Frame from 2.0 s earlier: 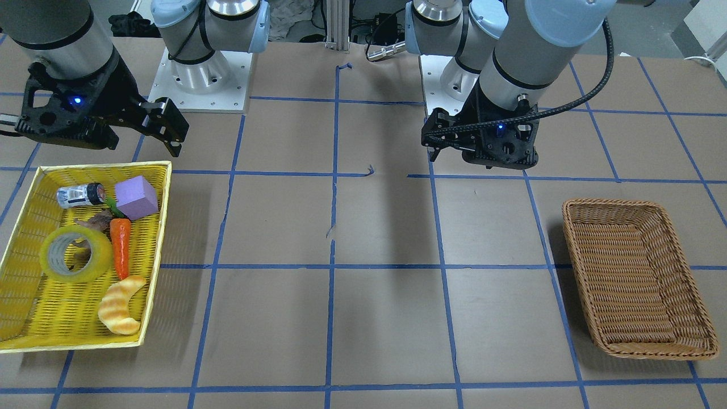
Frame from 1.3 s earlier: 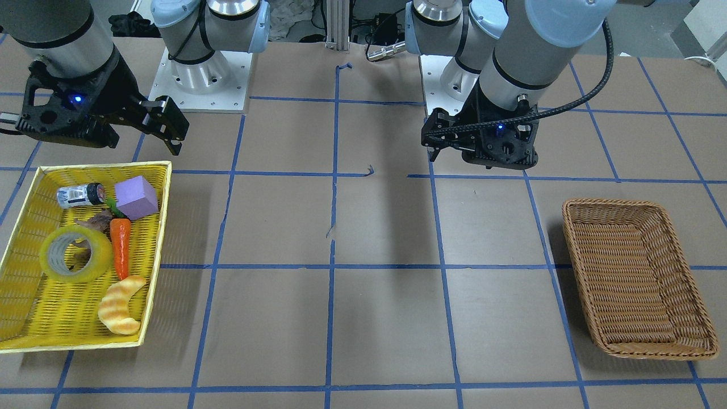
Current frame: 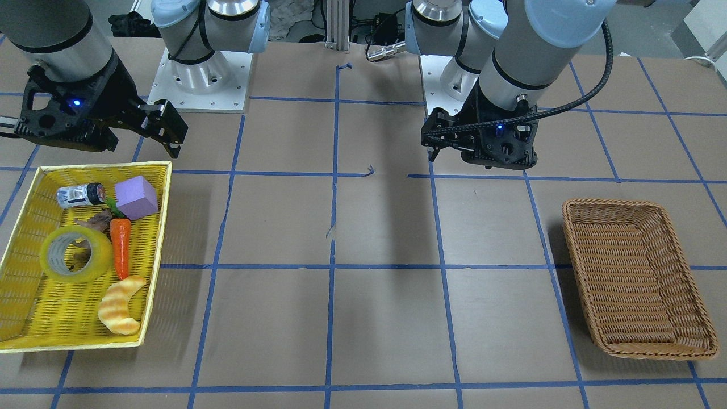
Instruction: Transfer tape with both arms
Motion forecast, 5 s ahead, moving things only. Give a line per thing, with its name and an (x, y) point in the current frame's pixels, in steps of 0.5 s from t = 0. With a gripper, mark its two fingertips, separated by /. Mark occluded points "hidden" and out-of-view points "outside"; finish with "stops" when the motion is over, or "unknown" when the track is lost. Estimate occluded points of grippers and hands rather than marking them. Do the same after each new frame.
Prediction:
yellow tape roll: (76, 253) (76, 253) (76, 253) (76, 253) (76, 253) (76, 253) (72, 247) (87, 245) (170, 252) (261, 237) (317, 223)
robot's right gripper: (175, 153)/(118, 146) (171, 156)/(114, 149) (127, 196)/(75, 188) (119, 237)/(67, 237) (124, 242)/(74, 245) (120, 240)/(80, 242) (106, 240)/(95, 241) (89, 241)/(77, 241) (177, 249)/(166, 247) (312, 226)/(302, 223) (373, 219)/(364, 216)

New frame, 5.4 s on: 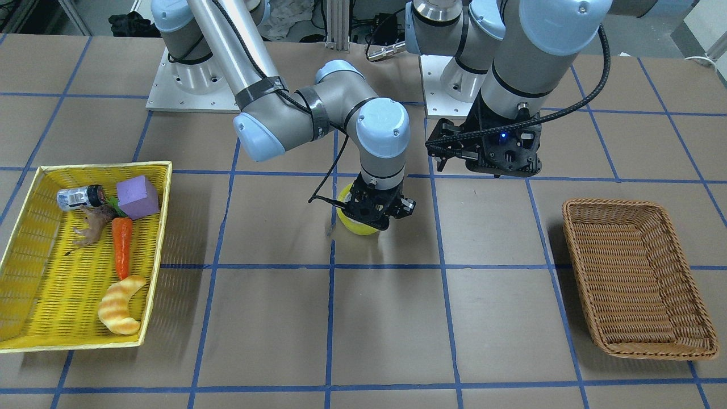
yellow tape roll: (360, 212) (372, 212) (373, 212) (374, 211) (374, 211) (374, 211) (388, 214) (419, 221) (456, 226) (523, 222) (588, 219)
robot's left gripper: (492, 172)/(442, 166) (493, 175)/(442, 169) (479, 176)/(430, 170) (426, 185)/(383, 176) (416, 204)/(377, 197) (413, 216)/(376, 210) (407, 223)/(378, 219) (403, 220)/(394, 220) (492, 226)/(482, 225) (605, 219)/(595, 217) (640, 218)/(631, 217)
robot's right gripper: (387, 213)/(379, 210) (389, 217)/(362, 209) (308, 224)/(263, 213) (246, 207)/(196, 202) (202, 190)/(149, 186) (189, 181)/(136, 175) (190, 169)/(136, 164) (189, 167)/(135, 162) (190, 165)/(136, 160) stops

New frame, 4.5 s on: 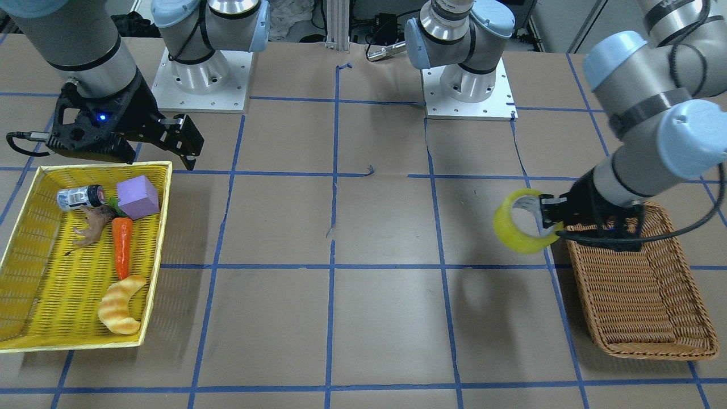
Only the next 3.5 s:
yellow tape roll: (525, 222) (590, 218) (621, 227) (624, 244) (627, 262) (628, 268) stops
robot's left gripper: (607, 218)/(597, 217) (640, 218)/(631, 217) (648, 245)/(639, 244) (652, 268)/(642, 268) (673, 279)/(631, 277) (587, 265)/(540, 266) (491, 215)/(442, 215) (495, 176)/(443, 177)

